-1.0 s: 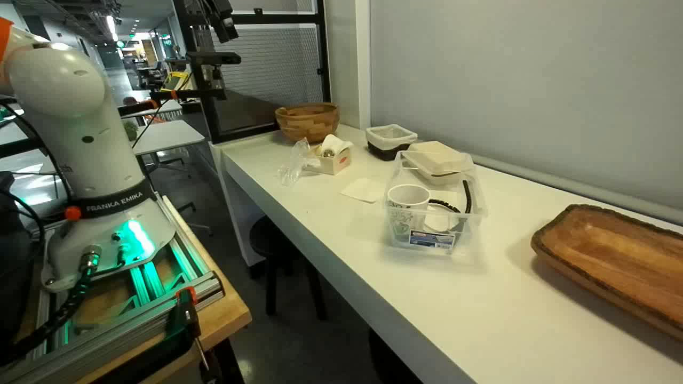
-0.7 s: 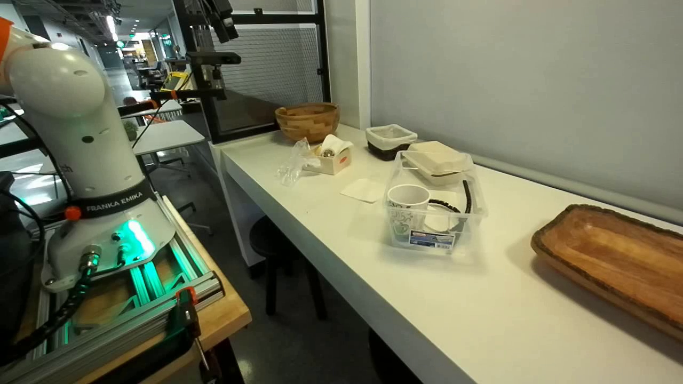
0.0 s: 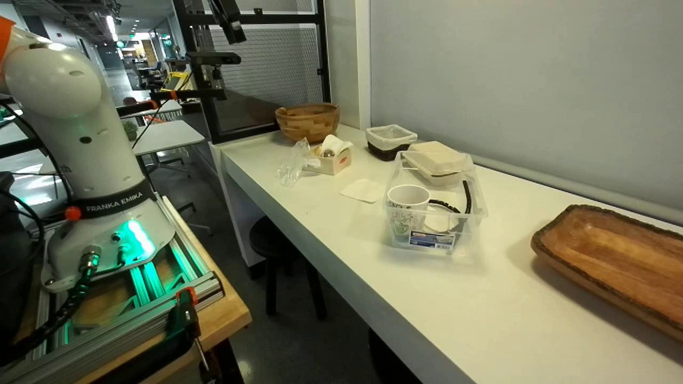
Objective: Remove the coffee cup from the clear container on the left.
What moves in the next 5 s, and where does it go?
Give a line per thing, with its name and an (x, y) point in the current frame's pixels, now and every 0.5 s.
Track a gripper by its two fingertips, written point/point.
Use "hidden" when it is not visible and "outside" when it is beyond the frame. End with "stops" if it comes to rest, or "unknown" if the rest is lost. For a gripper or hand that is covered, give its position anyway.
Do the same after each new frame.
patterned paper coffee cup: (407, 213) (407, 213) (407, 213) (407, 213) (407, 213) (407, 213) (407, 213) (407, 213) (411, 213) (411, 175) (409, 131)
gripper: (245, 43)/(237, 45) (303, 68)/(292, 62) (333, 84)/(320, 77) (336, 83)/(323, 76) (372, 121)/(357, 109) (392, 155)/(376, 139) (408, 174)/(396, 160) (411, 194)/(402, 184) (410, 197)/(406, 192) (419, 186)/(418, 186) (414, 121)/(413, 121)

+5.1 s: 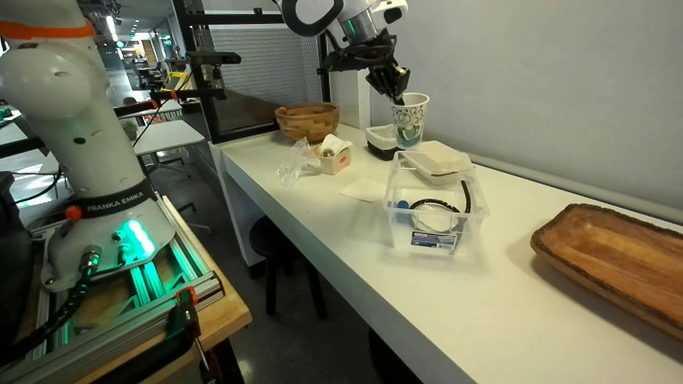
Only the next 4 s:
patterned paper coffee cup: (409, 119) (369, 106) (366, 102) (348, 88) (340, 105) (341, 122) (344, 138) stops
gripper: (402, 109)/(400, 109) (358, 95)/(357, 95) (357, 94)/(356, 94) (338, 80)/(337, 80) (330, 99)/(329, 99) (332, 120)/(331, 120) (338, 122)/(333, 124) (352, 87)/(335, 95) (349, 67)/(323, 71)

